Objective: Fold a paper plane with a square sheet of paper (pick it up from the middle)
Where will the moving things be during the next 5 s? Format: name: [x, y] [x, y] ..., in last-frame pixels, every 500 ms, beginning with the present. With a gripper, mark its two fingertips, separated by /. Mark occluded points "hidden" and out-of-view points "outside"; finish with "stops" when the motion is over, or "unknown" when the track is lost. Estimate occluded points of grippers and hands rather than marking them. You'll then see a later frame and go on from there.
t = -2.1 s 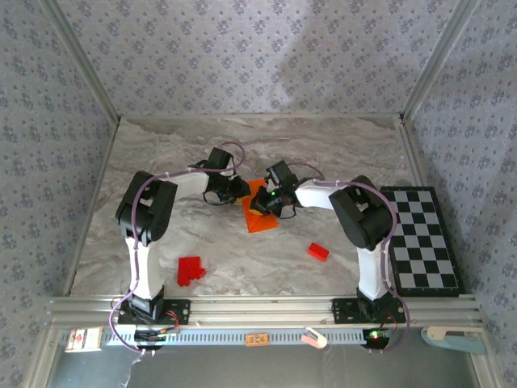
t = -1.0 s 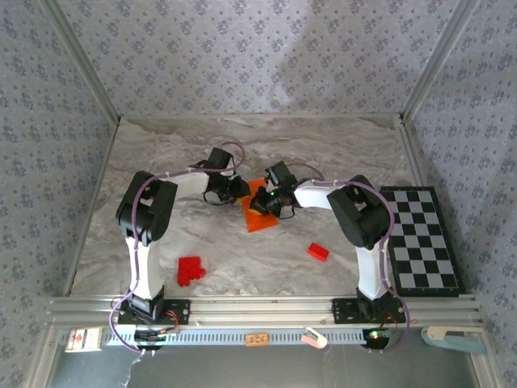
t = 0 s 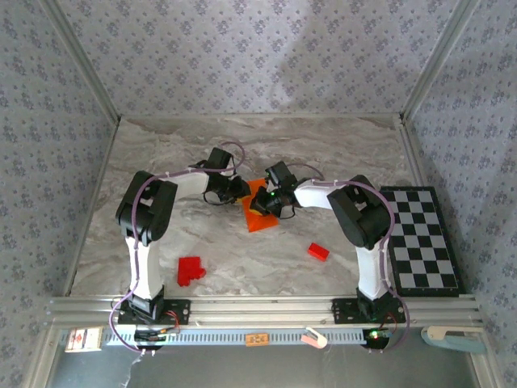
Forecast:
robot's left gripper: [246, 198]/[249, 196] [246, 198]/[250, 196] [239, 192]/[244, 189] [223, 189]/[228, 185] [237, 201]/[239, 199] [246, 206]/[246, 206] stops

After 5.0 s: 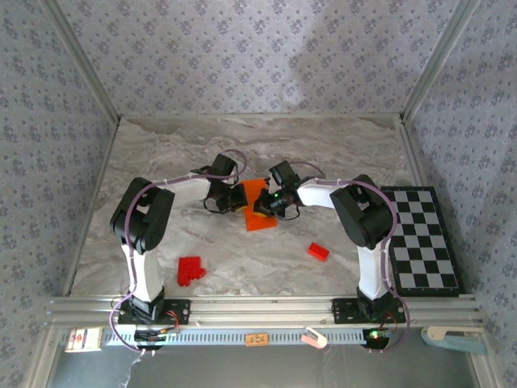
robot's left gripper: [245, 206]/[245, 206] [246, 206]/[248, 205] [252, 219]/[253, 218] [250, 226]/[251, 225] [249, 228]/[249, 228] [245, 228]/[245, 228] [249, 225]/[249, 225] stops
robot's right gripper: [255, 213]/[255, 213] [255, 213]/[255, 213] [255, 213]/[255, 213] [255, 213]/[255, 213] [254, 213]/[254, 213] [254, 214]/[254, 214] [254, 214]/[254, 214] [254, 213]/[254, 213] [255, 208]/[255, 208] [256, 218]/[256, 218] [265, 205]/[265, 206]

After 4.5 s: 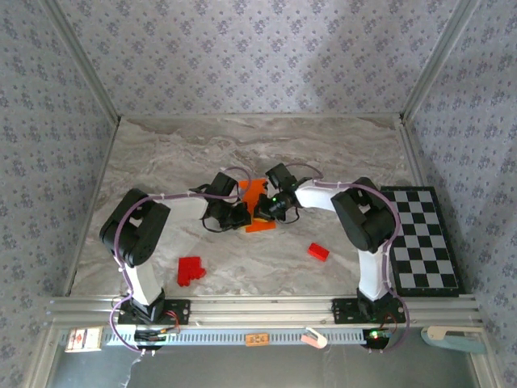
robot's left gripper: [250, 225]/[250, 225] [249, 224]/[250, 224] [249, 224]/[249, 224] [249, 224]/[249, 224] [253, 217]/[255, 217] [253, 222]/[256, 222] [249, 235]/[250, 235] [243, 213]/[249, 211] [249, 204]/[252, 203] [248, 207]/[249, 207] [246, 211]/[246, 211]
robot's right gripper: [255, 218]/[256, 218] [264, 206]/[265, 206] [279, 189]/[279, 189] [259, 206]/[260, 206] [260, 207]/[260, 207] [260, 207]/[260, 208] [260, 207]/[260, 207] [260, 204]/[262, 205] [268, 205]/[273, 209] [267, 205]/[273, 209] [262, 204]/[269, 208]

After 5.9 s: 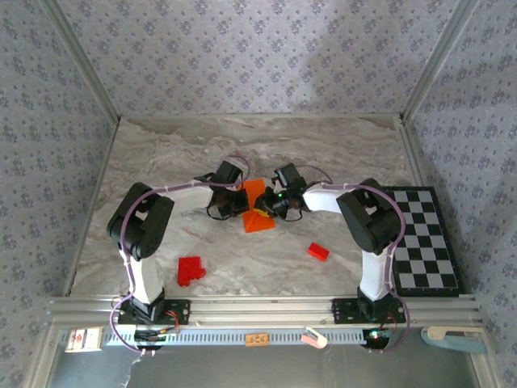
orange folded paper: [256, 205] [254, 204] [250, 169] [244, 160] [241, 162] [226, 164] [206, 175] [215, 192] [219, 193] [220, 194] [221, 197]
robot's left gripper: [246, 211]/[246, 210] [231, 201]/[238, 197] [227, 188]/[239, 173] [236, 178]/[242, 167] [239, 171]/[240, 169] [228, 178]/[228, 178] [197, 184]/[198, 184] [213, 202]/[220, 203] [218, 191]/[234, 187] [180, 198]/[195, 186] [170, 203]/[188, 185]
robot's right gripper: [255, 209]/[258, 211] [256, 207]/[257, 207] [254, 171]/[255, 171] [249, 162]/[249, 163] [248, 162]/[248, 163] [264, 164]/[270, 169] [282, 166]/[295, 170] [292, 169]/[304, 174] [286, 174]/[298, 178] [223, 193]/[232, 194] [215, 207]/[225, 206]

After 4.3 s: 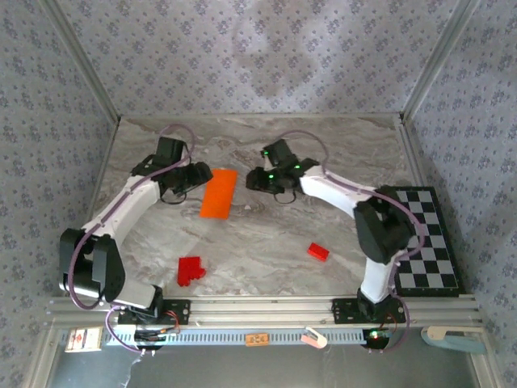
orange folded paper: [219, 193] [221, 196] [227, 200] [249, 209] stops
robot's left gripper: [192, 185]/[208, 176] [172, 202]/[188, 186] [171, 203]/[190, 185] [186, 203]/[204, 185] [210, 221]/[228, 206] [225, 227]/[237, 216] [230, 231]/[239, 223] [234, 225]/[243, 219] stops
robot's right gripper: [249, 184]/[259, 186] [213, 200]/[222, 200] [225, 214]/[234, 213] [249, 215]/[257, 213] [251, 209]/[258, 209] [252, 215]/[259, 217] stops

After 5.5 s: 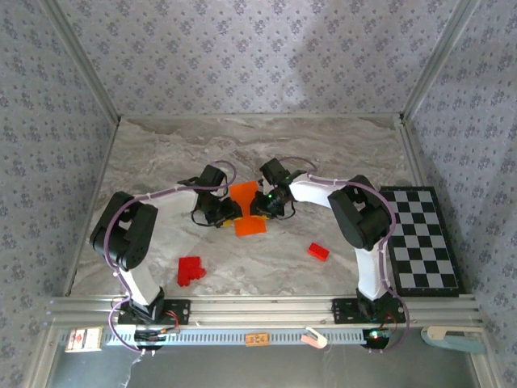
robot's left gripper: [232, 222]/[240, 218] [232, 223]/[241, 219] [233, 224]/[241, 219] [238, 225]/[245, 221] [239, 222]/[245, 217] [238, 216]/[240, 213] stops
robot's right gripper: [253, 215]/[258, 217] [253, 215]/[258, 217] [253, 215]/[258, 217] [253, 215]/[258, 217] [253, 215]/[258, 217] [252, 215]/[258, 216] [255, 207]/[269, 206] [244, 219]/[258, 206] [242, 234]/[253, 217] [245, 227]/[253, 215] [244, 225]/[246, 221]

